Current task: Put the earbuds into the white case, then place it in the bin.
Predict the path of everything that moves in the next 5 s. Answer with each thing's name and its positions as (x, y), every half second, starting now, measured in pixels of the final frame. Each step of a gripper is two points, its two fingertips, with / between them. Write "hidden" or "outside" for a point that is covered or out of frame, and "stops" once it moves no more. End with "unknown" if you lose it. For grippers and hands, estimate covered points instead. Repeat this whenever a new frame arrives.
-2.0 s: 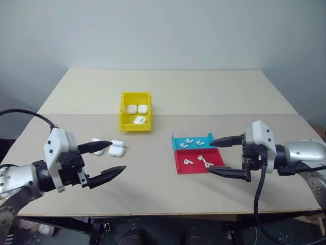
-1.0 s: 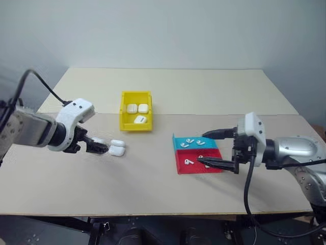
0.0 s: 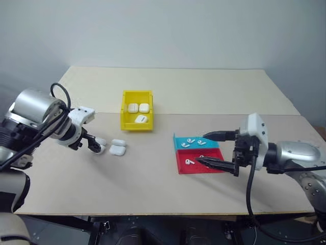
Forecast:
white earbud case: (97, 146) (97, 146) (99, 146) (96, 144) (132, 101) (158, 128) (154, 139) stops
white earbud: (188, 162) (188, 162) (188, 162) (188, 162) (188, 162) (188, 162) (188, 162) (188, 161) (188, 161) (188, 161) (189, 147)
left gripper: (90, 138)/(100, 151) (93, 140)/(105, 151) (97, 141)/(109, 150) (92, 140)/(102, 150) (128, 99)/(143, 109) (154, 122)/(168, 144) (151, 132)/(164, 155) stops
right gripper: (203, 136)/(196, 159) (209, 136)/(201, 159) (210, 136)/(202, 159) (210, 135)/(202, 158) (203, 131)/(195, 152) (200, 133)/(193, 156) (203, 144)/(199, 165) (197, 149)/(194, 166) (192, 153)/(190, 167) (187, 157)/(185, 168) (188, 144)/(186, 152)

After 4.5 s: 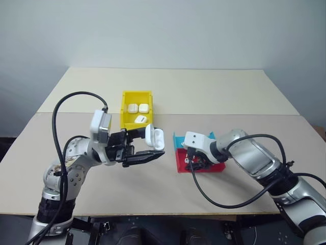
white earbud case: (155, 137) (154, 138) (153, 139) (159, 135) (162, 135) (162, 135) (163, 137) (163, 137) (163, 136) (160, 131) (155, 132)
white earbud: (188, 161) (189, 147) (189, 132) (197, 103) (170, 120) (168, 121) (168, 124) (166, 126) (167, 132) (165, 127) (159, 127)
left gripper: (152, 131)/(165, 152) (151, 132)/(164, 153) (150, 132)/(163, 154) (156, 129)/(169, 151) (159, 129)/(171, 151) (160, 129)/(171, 151) (160, 131)/(171, 153) (160, 131)/(171, 152) (159, 130)/(170, 152) (157, 125)/(169, 148) (152, 125)/(164, 147)
right gripper: (187, 157)/(185, 168) (188, 144)/(186, 152) (189, 130)/(186, 136) (197, 102)/(192, 106) (171, 117)/(165, 124) (169, 118)/(163, 126) (169, 120)/(163, 127) (167, 122)/(161, 130) (169, 121)/(162, 140) (194, 106)/(185, 125) (196, 122)/(195, 139)

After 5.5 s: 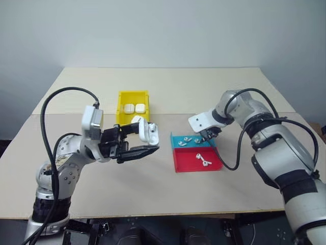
white earbud case: (149, 132) (146, 133) (145, 137) (149, 131) (153, 124) (164, 121) (163, 122) (160, 121) (179, 119) (166, 108) (133, 86)
white earbud: (152, 127) (149, 128) (148, 131) (152, 126) (157, 119) (168, 116) (166, 118) (164, 117) (182, 119) hidden hidden
white earbud: (200, 142) (198, 141) (198, 140) (196, 122) (193, 98) (168, 118) (167, 127) (165, 127) (184, 125) hidden hidden
left gripper: (145, 127)/(159, 147) (142, 128)/(157, 148) (141, 131)/(157, 152) (145, 126)/(160, 146) (150, 119)/(165, 139) (161, 118)/(175, 136) (160, 119)/(173, 138) (157, 118)/(171, 136) (176, 117)/(189, 133) (160, 103)/(174, 115) (125, 86)/(143, 88)
right gripper: (196, 133)/(200, 142) (195, 138)/(200, 143) (196, 139)/(199, 143) (195, 119)/(195, 123) (194, 94)/(191, 98) (169, 114)/(165, 120) (167, 121)/(162, 138) (187, 119)/(184, 137) (159, 108)/(158, 110) (175, 111)/(175, 113) (192, 110)/(192, 112)

